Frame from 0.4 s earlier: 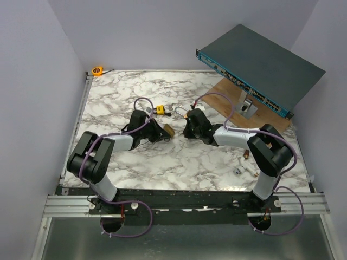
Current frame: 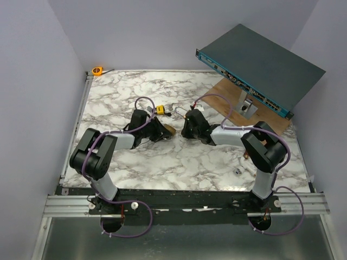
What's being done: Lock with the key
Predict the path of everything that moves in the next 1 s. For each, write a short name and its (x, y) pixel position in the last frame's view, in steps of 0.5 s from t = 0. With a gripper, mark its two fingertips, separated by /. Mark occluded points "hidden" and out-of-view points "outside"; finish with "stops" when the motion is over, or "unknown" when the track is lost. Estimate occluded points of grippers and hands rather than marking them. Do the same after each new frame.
robot's left gripper: (169, 136)/(172, 134) (159, 135)/(172, 129) (147, 111)/(164, 111)
robot's right gripper: (182, 132)/(185, 133) (176, 131)/(191, 132) (177, 115)/(195, 116)

